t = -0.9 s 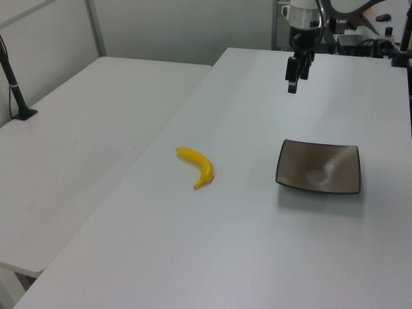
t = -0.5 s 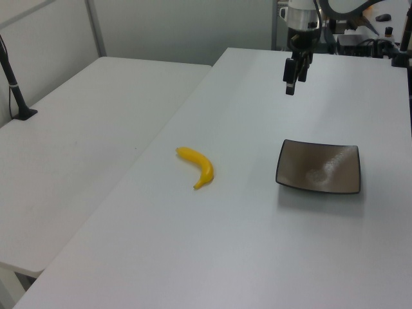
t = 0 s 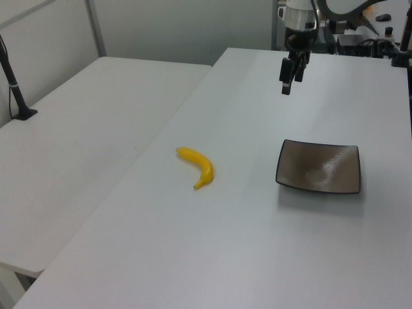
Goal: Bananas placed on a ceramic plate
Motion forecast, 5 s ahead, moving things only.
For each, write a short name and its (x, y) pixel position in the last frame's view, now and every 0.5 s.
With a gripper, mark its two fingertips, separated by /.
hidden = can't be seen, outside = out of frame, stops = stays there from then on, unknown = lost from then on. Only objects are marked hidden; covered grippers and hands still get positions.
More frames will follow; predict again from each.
yellow banana: (200, 164) (200, 164) (200, 164) (200, 164) (200, 164) (201, 162) (199, 148) (219, 129) (256, 111) (295, 120) (311, 164)
gripper: (296, 82)/(285, 94) (270, 91)/(251, 98) (244, 110)/(222, 114) (224, 144)/(200, 148) (215, 158)/(193, 161) (207, 163)/(199, 165) (204, 149)/(196, 151) (224, 127)/(217, 131) (261, 109)/(256, 114) (301, 111)/(298, 116) (314, 108)/(307, 124)

